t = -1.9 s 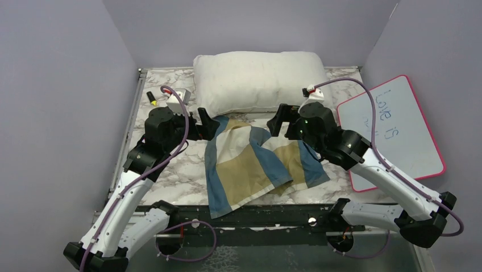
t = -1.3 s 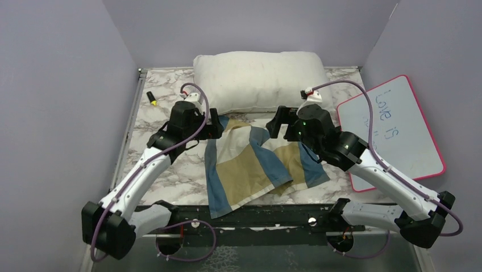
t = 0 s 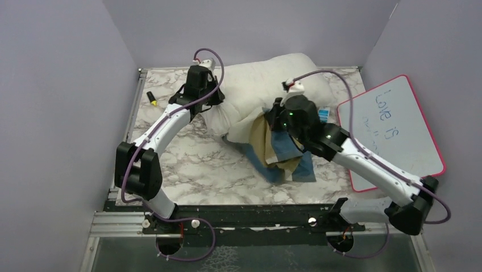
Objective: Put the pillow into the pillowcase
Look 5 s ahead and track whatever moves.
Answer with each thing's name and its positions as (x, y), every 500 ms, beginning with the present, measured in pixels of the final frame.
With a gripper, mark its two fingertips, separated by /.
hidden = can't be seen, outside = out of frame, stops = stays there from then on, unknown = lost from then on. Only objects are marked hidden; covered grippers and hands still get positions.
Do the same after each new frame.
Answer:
white pillow: (267, 94) (277, 104) (280, 104) (282, 104) (281, 103) (279, 102) stops
blue, tan and cream pillowcase: (274, 146) (273, 96) (238, 103) (242, 107) (223, 97) (209, 98) (206, 107) (206, 101) (206, 98) (226, 110) (239, 117)
robot's left gripper: (224, 96)/(224, 96) (235, 107)/(249, 106) (171, 90)/(192, 86) (213, 108)/(233, 112) (218, 95)/(218, 95) (159, 58)/(159, 58) (174, 59)/(174, 59) (169, 59)/(169, 59) (161, 62)/(161, 62) (176, 79)/(176, 79) (185, 95)/(196, 91)
robot's right gripper: (267, 114)/(267, 114) (289, 60)/(289, 60) (238, 66)/(238, 66) (220, 71)/(220, 71) (219, 80)/(229, 78) (241, 123)/(253, 112) (202, 154)/(209, 128) (195, 143)/(196, 129) (214, 122)/(214, 122) (270, 50)/(270, 50) (286, 87)/(286, 87)

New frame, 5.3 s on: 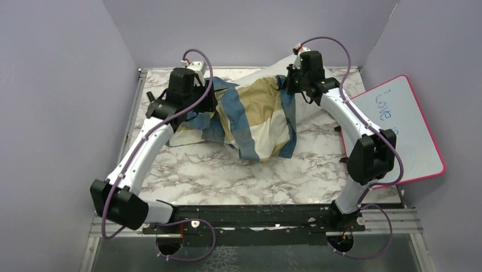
white pillow: (277, 101) (277, 101) (277, 101) (277, 101) (277, 101) (277, 101) (277, 101) (277, 101) (277, 101) (277, 98) (277, 91)
blue, tan and cream pillowcase: (241, 117) (244, 117) (235, 107) (235, 88) (237, 118) (230, 126) (220, 136) (218, 149) (228, 153) (232, 153) (232, 150)
robot's left gripper: (203, 101)/(215, 101) (197, 118)/(213, 119) (172, 79)/(172, 79) (92, 58)/(92, 58) (115, 67)/(115, 67) (112, 73)/(112, 73) (53, 71)/(53, 71) (136, 71)/(136, 71) (162, 71)/(181, 67) (194, 86)/(216, 88) (201, 100)/(221, 102)
robot's right gripper: (286, 86)/(286, 86) (285, 85)/(285, 85) (300, 70)/(300, 70) (356, 47)/(356, 47) (315, 69)/(315, 69) (310, 103)/(310, 103) (332, 121)/(332, 121) (293, 127)/(299, 129) (293, 91)/(306, 108) (289, 95)/(295, 102) (281, 77)/(282, 77)

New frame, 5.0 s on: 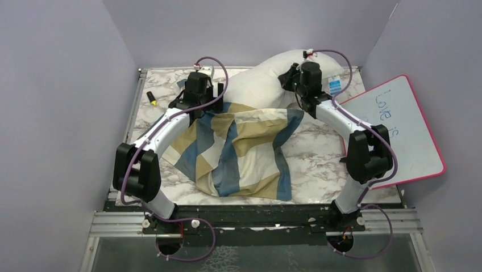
white pillow: (277, 91) (280, 72) (282, 67) (282, 68) (284, 66) (295, 54) (306, 37) (298, 38) (283, 61) (270, 88) (275, 103)
blue, tan and cream pillowcase: (232, 150) (236, 143) (241, 141) (241, 143) (240, 140) (238, 131) (235, 126) (231, 137) (228, 149) stops
robot's left gripper: (201, 100)/(222, 102) (199, 88)/(220, 88) (191, 108)/(209, 103) (190, 126)/(197, 109) (201, 117)/(202, 117) (180, 114)/(180, 114) (165, 114)/(165, 114) (167, 109)/(167, 109) (169, 101)/(182, 89) (199, 69)/(210, 64) (210, 112)/(218, 103)
robot's right gripper: (281, 77)/(281, 77) (279, 51)/(279, 51) (281, 48)/(281, 48) (281, 50)/(281, 50) (282, 50)/(282, 50) (295, 26)/(296, 25) outside outside (291, 17)/(291, 17) (282, 65)/(282, 65) (278, 77)/(291, 71)

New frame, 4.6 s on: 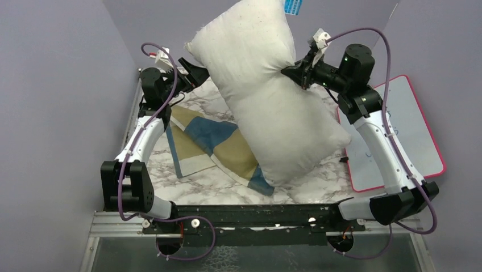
white pillow: (268, 93) (276, 105) (278, 110) (277, 111) (285, 90) (298, 94) (299, 91) (298, 85) (299, 92) (306, 90) (312, 89)
blue, tan and cream pillowcase: (227, 149) (229, 151) (230, 152) (229, 152) (221, 143) (217, 137) (216, 134) (215, 132) (215, 132) (216, 127) (217, 123)
robot's left gripper: (203, 76)/(213, 70) (205, 115)/(215, 106) (187, 132)/(200, 119) (200, 136)/(209, 126) (206, 107)/(206, 107) (207, 89)/(216, 77) (216, 142)/(226, 135) (226, 171)/(233, 165) (232, 167)/(237, 162) (236, 144)/(236, 144) (257, 74)/(257, 74)
robot's right gripper: (283, 69)/(283, 68) (276, 74)/(294, 66) (251, 67)/(269, 57) (255, 73)/(255, 73) (282, 53)/(282, 53) (306, 46)/(306, 46) (312, 46)/(312, 46) (317, 44)/(317, 44) (315, 47)/(315, 47) (318, 46)/(318, 46) (334, 43)/(334, 43)

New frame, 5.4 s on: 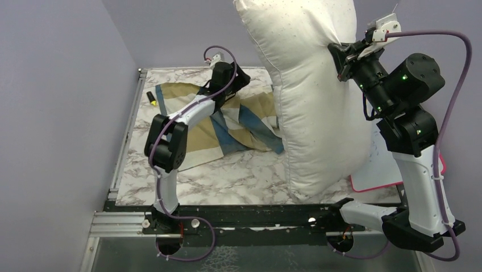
white pillow: (310, 88) (310, 89) (308, 88) (297, 107) (303, 105) (305, 104) (299, 114) (282, 138) (269, 159) (267, 158) (266, 153)
blue, tan and cream pillowcase: (217, 125) (217, 125) (216, 125) (213, 131) (213, 131) (213, 131) (213, 131) (211, 131) stops
robot's left gripper: (238, 85)/(250, 78) (236, 144)/(250, 144) (226, 157)/(226, 157) (190, 157)/(199, 156) (216, 125)/(231, 123) (231, 125)/(242, 126) (222, 119)/(222, 119) (208, 118)/(208, 118) (207, 119)/(207, 119) (208, 120)/(208, 120) (203, 122)/(203, 122)
robot's right gripper: (333, 43)/(333, 43) (333, 43)/(333, 43) (329, 43)/(329, 43) (308, 60)/(308, 60) (314, 61)/(314, 61) (317, 59)/(317, 59) (305, 72)/(305, 72) (276, 108)/(276, 108) (259, 147)/(259, 140) (245, 108)/(262, 91) (244, 132)/(245, 130)

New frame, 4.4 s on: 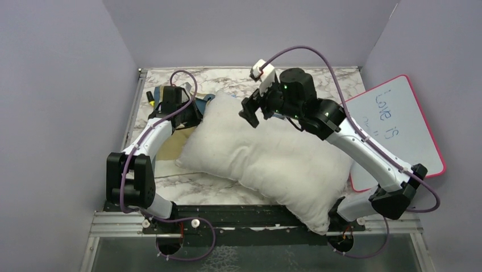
white pillow: (267, 159) (266, 154) (265, 150) (276, 114) (277, 115) (279, 117) (279, 117) (279, 117) (279, 121) (275, 122) (271, 118)
blue, tan and cream pillowcase: (210, 131) (209, 131) (208, 131) (207, 133) (202, 134) (198, 135) (198, 135) (197, 135) (196, 135) (194, 135) (191, 134)
robot's left gripper: (208, 120)/(208, 120) (205, 122)/(205, 122) (201, 124)/(201, 124) (202, 125)/(202, 125) (196, 124)/(196, 124) (186, 115)/(186, 115) (190, 123)/(190, 123) (190, 108)/(190, 108) (193, 104)/(193, 104) (194, 101)/(194, 101) (200, 92)/(200, 92)
robot's right gripper: (242, 112)/(259, 93) (246, 138)/(254, 127) (251, 114)/(252, 113) (269, 94)/(269, 93) (265, 93)/(265, 93) (264, 90)/(264, 90) (263, 80)/(263, 79) (262, 96)/(262, 95) (257, 109)/(257, 109) (246, 113)/(246, 112) (249, 94)/(249, 94)

